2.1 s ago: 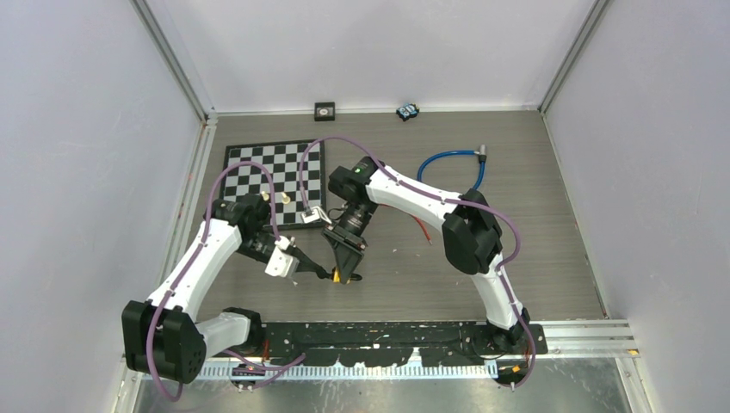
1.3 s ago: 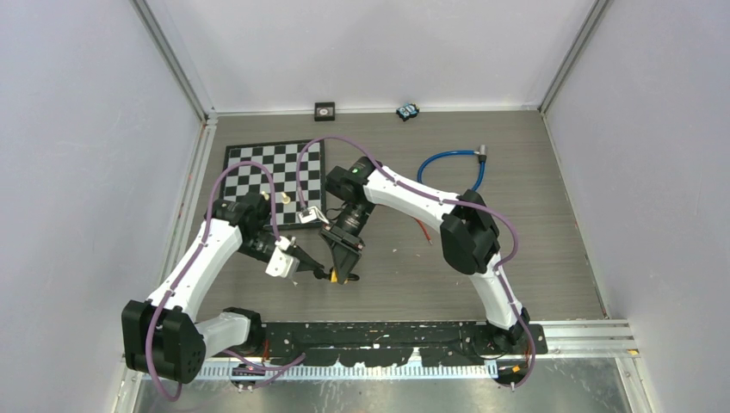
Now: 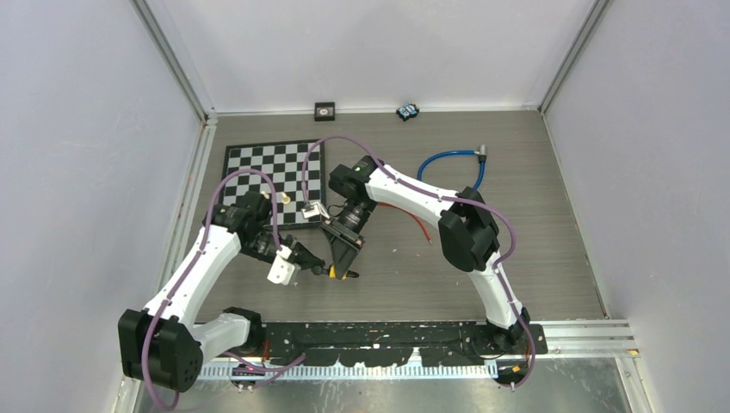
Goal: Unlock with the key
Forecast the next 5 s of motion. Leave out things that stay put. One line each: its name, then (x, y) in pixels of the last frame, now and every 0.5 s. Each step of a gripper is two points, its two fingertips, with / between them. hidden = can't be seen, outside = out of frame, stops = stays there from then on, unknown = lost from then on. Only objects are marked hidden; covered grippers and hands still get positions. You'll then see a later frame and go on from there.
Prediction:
robot's left gripper: (325, 265)/(325, 265) (325, 264)/(325, 265) (326, 264)/(325, 265) (329, 266)/(328, 267) (330, 255)/(322, 277) (329, 250)/(324, 266) (326, 245)/(322, 261) (328, 257)/(326, 263) (328, 258)/(327, 262) (329, 260)/(329, 261) (330, 264)/(330, 265)

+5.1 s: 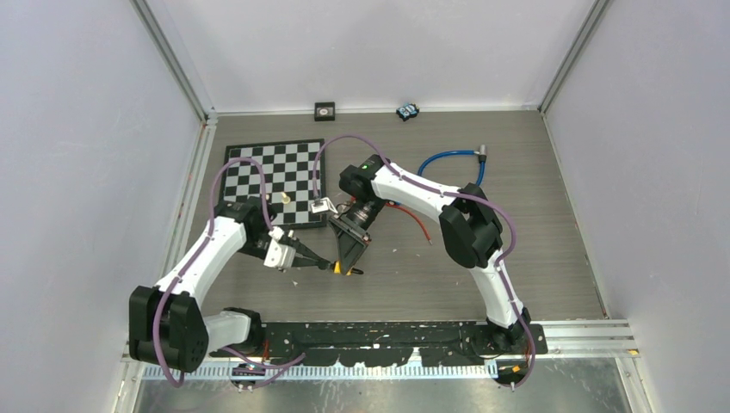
yellow padlock: (346, 269) (348, 269) (347, 264) (346, 260) (347, 257) (349, 254) (355, 251) (372, 248) hidden hidden hidden
black-headed key: (325, 265) (327, 265) (327, 259) (327, 255) (329, 251) (332, 243) (336, 240) (352, 241) (362, 244) hidden hidden
robot's left gripper: (331, 265)/(330, 265) (333, 264)/(333, 265) (334, 255)/(334, 256) (332, 255)/(332, 256) (337, 250)/(336, 251) (338, 241)/(338, 241) (332, 217)/(330, 238) (324, 202)/(332, 234) (343, 214)/(349, 229) (360, 229)/(367, 228) (371, 232)/(378, 229)
robot's right gripper: (342, 272)/(343, 272) (344, 272)/(346, 271) (344, 265)/(346, 262) (341, 265)/(344, 264) (343, 262)/(347, 261) (343, 257)/(347, 257) (347, 253)/(349, 251) (373, 250)/(377, 241) (378, 251)/(381, 236) (378, 244)/(382, 228) (375, 242)/(380, 226)

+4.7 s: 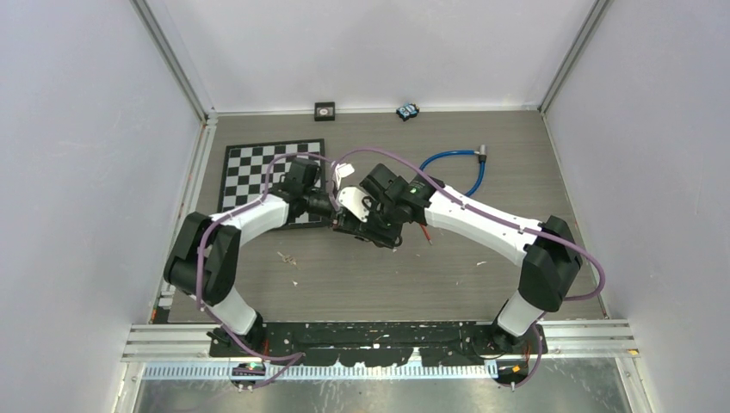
robot's left gripper: (365, 234)/(372, 231) (375, 233)/(381, 230) (381, 234)/(384, 232) (379, 233)/(382, 232) (383, 230)/(385, 227) (382, 230)/(385, 227) (380, 235)/(383, 234) (369, 250)/(373, 251) (367, 246)/(373, 247) (369, 239)/(376, 240) (363, 234)/(376, 236)
robot's right gripper: (378, 244)/(382, 228) (375, 240)/(380, 224) (378, 238)/(383, 222) (392, 246)/(401, 221) (391, 237)/(398, 214) (395, 227)/(400, 211) (396, 223)/(399, 213) (396, 219)/(402, 203) (420, 214)/(431, 200) (432, 218)/(444, 205) (433, 216)/(445, 203)

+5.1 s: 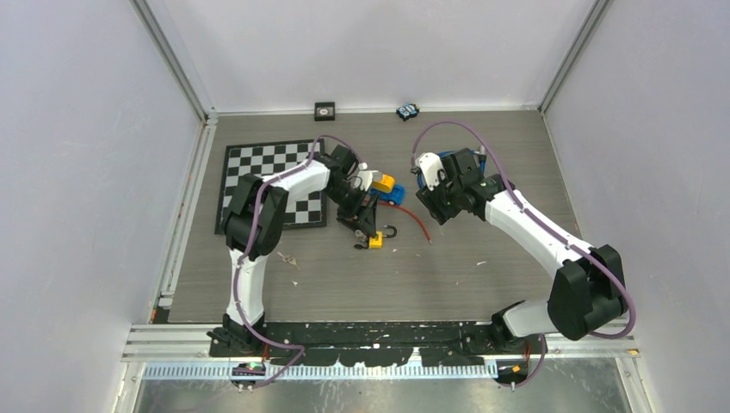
yellow padlock: (380, 238) (381, 237) hidden hidden hidden hidden (372, 220) (372, 220) (372, 220) hidden (372, 220)
black-headed key: (362, 245) (363, 244) hidden hidden hidden hidden (355, 226) (355, 226) (355, 226) hidden (355, 226)
blue cable lock: (452, 175) (452, 175) (452, 175) (452, 175) (452, 175) (461, 192) (475, 218) (457, 238) (413, 251) (389, 259) (388, 260)
robot's left gripper: (361, 232)/(375, 235) (362, 223)/(375, 245) (373, 224)/(379, 250) (370, 206)/(376, 233) (358, 206)/(364, 237) (337, 201)/(349, 233) (304, 189)/(324, 219) (284, 192)/(308, 220) (271, 197)/(297, 222) (261, 198)/(288, 223) (272, 214)/(296, 241)
robot's right gripper: (433, 215)/(446, 203) (437, 216)/(450, 204) (440, 223)/(453, 211) (448, 216)/(462, 206) (443, 199)/(458, 187) (443, 209)/(450, 201) (460, 241)/(461, 239) (431, 267)/(432, 264) (390, 278)/(391, 274) (361, 286)/(364, 280) (384, 237)/(397, 223)

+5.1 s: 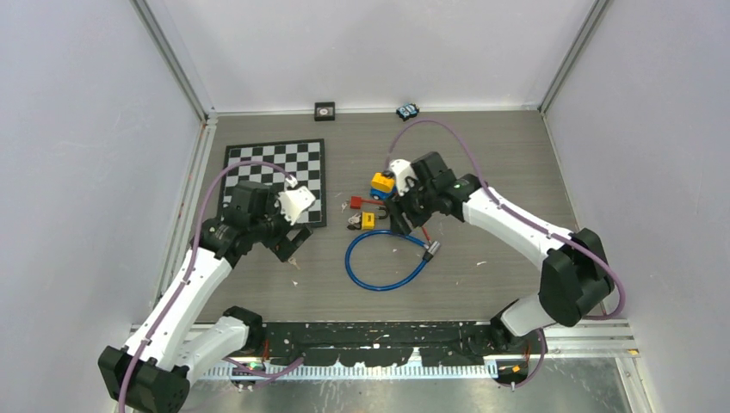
small silver keys: (287, 259) hidden hidden (287, 259) (287, 259) (295, 255) (331, 238) (354, 230) (360, 227) stops
robot's left gripper: (275, 217)/(298, 244) (283, 231)/(302, 260) (279, 235)/(296, 264) (280, 239)/(287, 266) (287, 242)/(289, 259) (293, 252)/(293, 252) (333, 234)/(334, 234) (358, 225)/(358, 225) stops
robot's right gripper: (391, 232)/(405, 219) (424, 242)/(439, 232) (418, 263)/(430, 255) (420, 251)/(431, 241) (421, 250)/(433, 240) (420, 247)/(431, 237) (378, 229)/(385, 212) (361, 242)/(363, 226) (361, 242)/(361, 239) (363, 241)/(363, 235) (363, 245)/(364, 232)

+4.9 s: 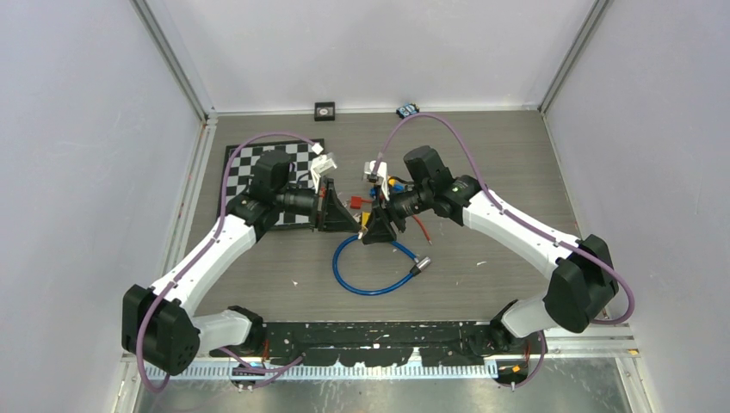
small silver keys: (362, 230) (362, 230) (362, 231) (364, 233) (368, 235) hidden hidden (370, 236) (371, 237) (372, 240) (369, 245)
robot's left gripper: (360, 227)/(360, 228) (360, 227)/(360, 227) (360, 228)/(360, 229) (359, 228)/(359, 229) (361, 230)/(361, 239) (371, 229)/(370, 234) (371, 229)/(371, 231) (370, 227)/(370, 228) (369, 228)/(369, 229) (364, 237)/(364, 238) (363, 243)/(363, 244)
robot's right gripper: (363, 242)/(365, 229) (362, 252)/(362, 241) (363, 243)/(363, 239) (368, 237)/(369, 236) (371, 238)/(371, 237) (370, 235)/(370, 234) (370, 234)/(370, 234) (370, 236)/(370, 235) (371, 236)/(371, 235) (380, 246)/(380, 240) (376, 240)/(378, 227)

